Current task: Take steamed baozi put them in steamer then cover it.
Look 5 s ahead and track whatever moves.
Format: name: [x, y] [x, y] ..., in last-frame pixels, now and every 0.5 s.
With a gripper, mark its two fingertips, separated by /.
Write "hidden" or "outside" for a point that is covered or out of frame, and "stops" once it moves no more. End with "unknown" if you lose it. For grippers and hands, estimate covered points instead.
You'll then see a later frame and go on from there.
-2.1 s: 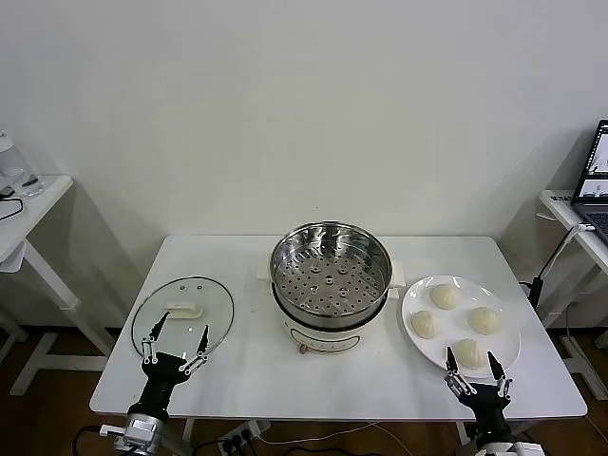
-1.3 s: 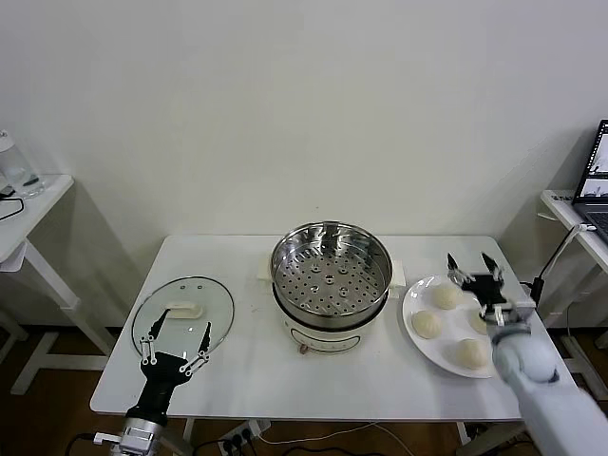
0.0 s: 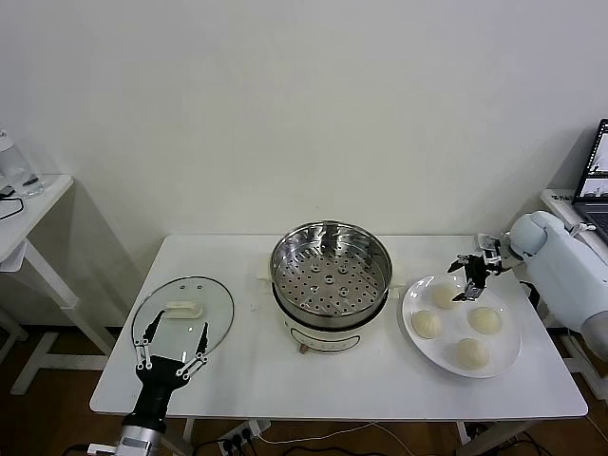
white baozi: [446, 295] [446, 295] [443, 295] [419, 265] [380, 217] [344, 232] [330, 242] [327, 247] [324, 253] stops
robot's left gripper: [160, 311]/[206, 323] [160, 311]/[206, 323] [158, 310]/[204, 321] [156, 308]/[203, 319] [158, 306]/[206, 317] [156, 302]/[204, 313] [152, 302]/[202, 313] [148, 301]/[198, 311] [149, 299]/[199, 309] [153, 298]/[202, 309] [154, 300]/[204, 311]
robot's right gripper: [453, 275]/[457, 304] [448, 282]/[454, 310] [448, 285]/[453, 307] [422, 240]/[436, 262] [358, 212]/[383, 227] [326, 232]/[352, 240] [316, 247]/[342, 254] [313, 249]/[345, 258] [351, 223]/[380, 244] [423, 248]/[440, 277] [431, 289]/[443, 319]

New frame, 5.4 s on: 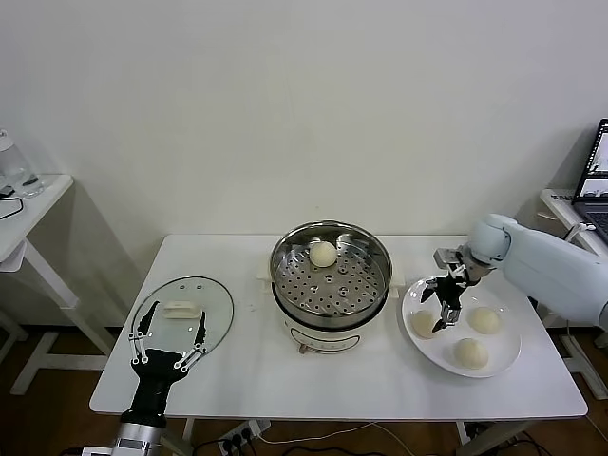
white baozi: [426, 324] [426, 324] [425, 311] [410, 264] [358, 255] [320, 264] [306, 274] [304, 277] stops
robot's left gripper: [154, 302]/[204, 312] [151, 302]/[201, 312] [151, 299]/[200, 309] [153, 294]/[204, 304] [155, 291]/[206, 302] [151, 291]/[203, 301] [150, 291]/[202, 300] [149, 291]/[200, 300] [152, 291]/[204, 301] [155, 294]/[206, 304] [153, 297]/[204, 307]
robot's right gripper: [426, 304]/[436, 334] [425, 312]/[434, 337] [428, 298]/[438, 321] [407, 237]/[422, 260] [346, 234]/[363, 256] [309, 257]/[324, 279] [299, 267]/[313, 289] [298, 262]/[315, 289] [372, 236]/[393, 265] [461, 284]/[483, 315] [469, 330]/[491, 361]

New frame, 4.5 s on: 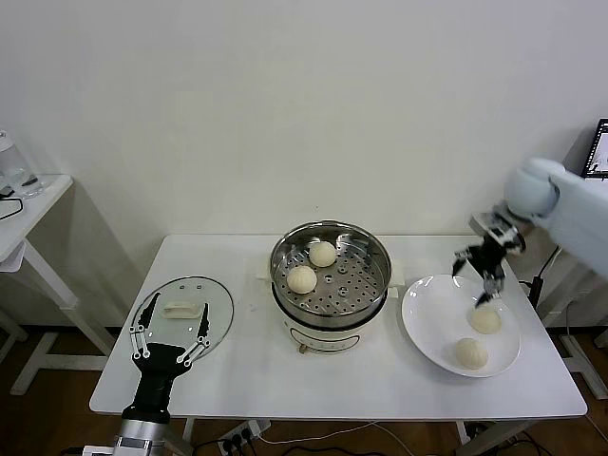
white baozi: [471, 353] [471, 353] [469, 352] [468, 333] [426, 253] [361, 259] [345, 285] [337, 297] stops
robot's right gripper: [461, 284]/[483, 315] [469, 330]/[491, 361] [466, 340]/[482, 365] [462, 316]/[479, 340] [411, 240]/[436, 259] [346, 258]/[376, 265] [328, 290]/[358, 287] [324, 300]/[354, 295] [321, 291]/[357, 288] [389, 237]/[419, 262] [472, 265]/[489, 296]

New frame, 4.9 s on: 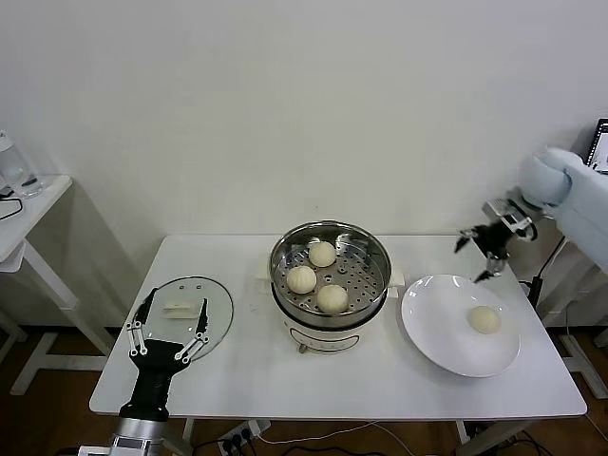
white baozi: [485, 320] [485, 320] [485, 320] [472, 299] [451, 264] [394, 243] [370, 259] [359, 267] stops
robot's left gripper: [152, 289]/[205, 299] [148, 291]/[201, 301] [146, 289]/[199, 298] [142, 286]/[196, 295] [144, 282]/[199, 292] [144, 280]/[199, 289] [140, 278]/[195, 287] [138, 278]/[193, 286] [136, 279]/[191, 286] [135, 278]/[190, 287] [130, 276]/[184, 286]
robot's right gripper: [463, 255]/[482, 286] [486, 296]/[499, 327] [487, 305]/[497, 335] [488, 308]/[496, 331] [462, 259]/[472, 282] [395, 233]/[409, 254] [369, 249]/[383, 269] [359, 256]/[372, 275] [354, 256]/[370, 281] [338, 235]/[352, 266] [342, 152]/[326, 187]

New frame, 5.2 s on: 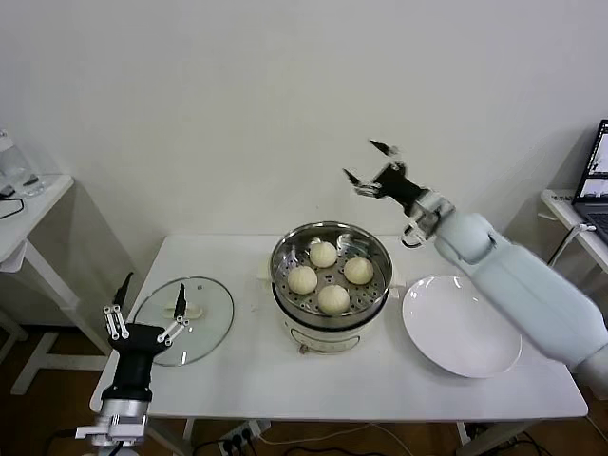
glass lid with white handle: [182, 320] [182, 320] [182, 320] [182, 320] [182, 320] [182, 320] [182, 319] [183, 319] [173, 310] [152, 275] [229, 252]
robot's left gripper: [129, 274]/[183, 284] [134, 274]/[175, 292] [157, 294]/[179, 315] [170, 295]/[182, 316] [171, 292]/[181, 312] [173, 286]/[183, 305] [174, 284]/[183, 302] [181, 291]/[184, 299] [175, 288]/[177, 290] [134, 246]/[137, 249] [209, 217]/[212, 220]
robot's right gripper: [377, 141]/[349, 170] [467, 200]/[429, 207] [501, 260]/[461, 259] [503, 281]/[463, 277] [501, 287]/[461, 283] [498, 291]/[458, 288] [495, 291]/[455, 289] [495, 293]/[455, 290] [494, 293]/[454, 290] [497, 293]/[457, 290] [500, 293]/[460, 290]

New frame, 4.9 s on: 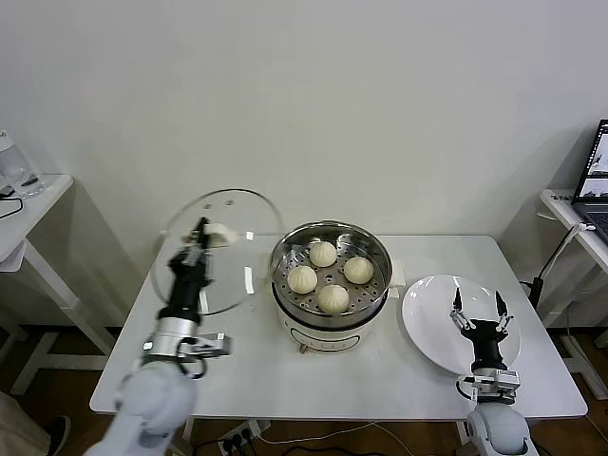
glass lid with white handle: [218, 252] [306, 256] [331, 260] [333, 262] [331, 264] stops
robot's left gripper: [195, 216]/[198, 220] [291, 219]/[294, 223] [329, 222]/[330, 226] [336, 227]/[336, 230] [334, 229]/[334, 233] [336, 232]/[336, 236] [334, 235]/[334, 239] [332, 230]/[331, 249] [308, 224]/[317, 254] [215, 220]/[251, 240] [173, 260]/[212, 269]
robot's right gripper: [500, 293]/[460, 290] [501, 294]/[461, 290] [500, 296]/[460, 291] [500, 296]/[460, 292] [499, 296]/[459, 292] [499, 295]/[459, 291] [499, 294]/[459, 290] [500, 294]/[460, 290] [498, 293]/[458, 290] [485, 296]/[447, 292] [478, 306]/[441, 302]

